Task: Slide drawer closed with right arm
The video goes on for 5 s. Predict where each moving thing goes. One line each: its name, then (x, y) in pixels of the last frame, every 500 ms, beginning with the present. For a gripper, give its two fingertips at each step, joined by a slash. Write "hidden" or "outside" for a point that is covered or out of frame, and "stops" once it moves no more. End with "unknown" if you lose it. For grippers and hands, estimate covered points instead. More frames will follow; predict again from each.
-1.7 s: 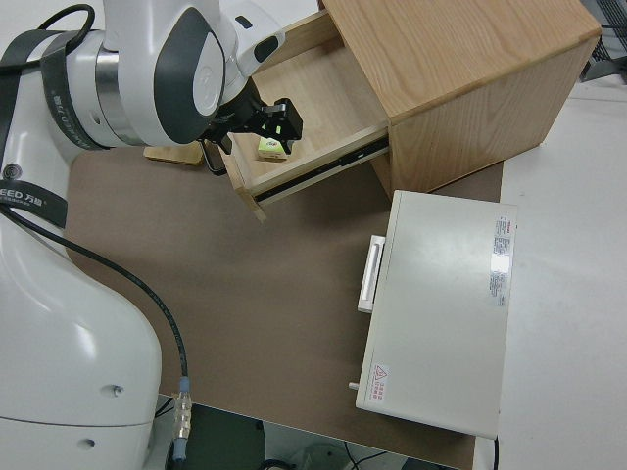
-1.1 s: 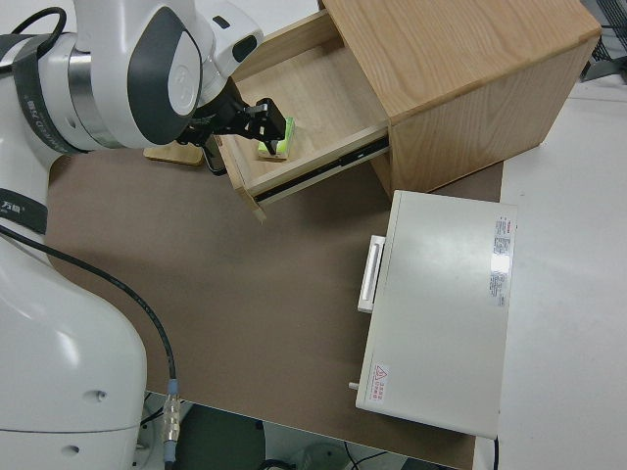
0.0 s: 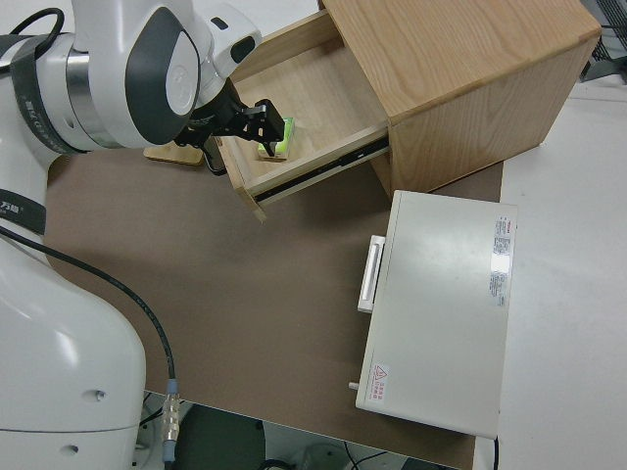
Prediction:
black robot gripper: (271, 156)/(212, 158) (259, 166)/(213, 169) (245, 177)/(212, 179) (220, 187)/(202, 188) (193, 198)/(186, 199) (162, 208)/(155, 212) (143, 215)/(134, 223) (158, 215)/(146, 224) (173, 215)/(158, 225) (184, 213)/(167, 225) (188, 209)/(171, 221)

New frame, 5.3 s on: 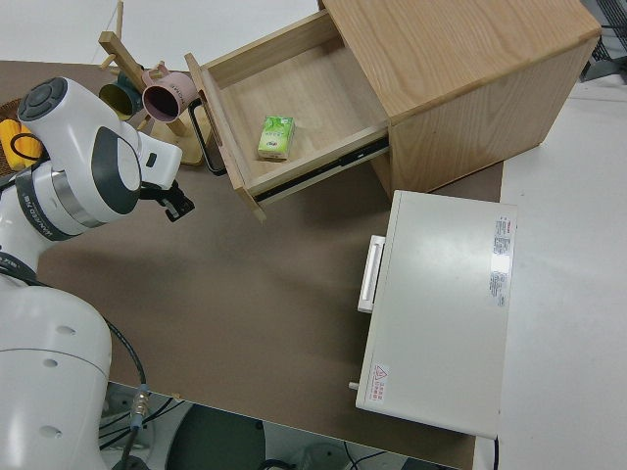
wooden drawer with black handle: (292, 112) (292, 112) (295, 110) (299, 108) (303, 107) (322, 98) (342, 89) (363, 79) (393, 66) (418, 55) (421, 53)
small green carton: (276, 138) (276, 138) (279, 136) (283, 134) (287, 132) (309, 122) (330, 113) (351, 104) hidden hidden hidden
black robot gripper: (191, 208)/(173, 219) (198, 197)/(181, 208) (206, 186)/(190, 196) (215, 175)/(200, 184) (223, 164)/(210, 171) (246, 156)/(233, 162) (269, 148)/(257, 153) (292, 140)/(281, 145) (325, 135)/(315, 140) (353, 131)/(343, 137) (358, 131)/(348, 137)

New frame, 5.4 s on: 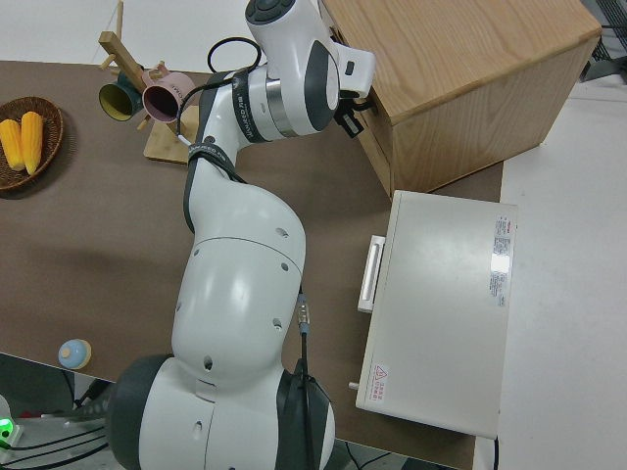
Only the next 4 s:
black robot gripper: (362, 130)/(353, 136) (357, 123)/(348, 130) (352, 116)/(343, 123) (319, 120)/(291, 122) (281, 134)/(231, 133) (262, 152)/(205, 156) (258, 165)/(200, 171) (258, 176)/(199, 184) (258, 186)/(199, 195)

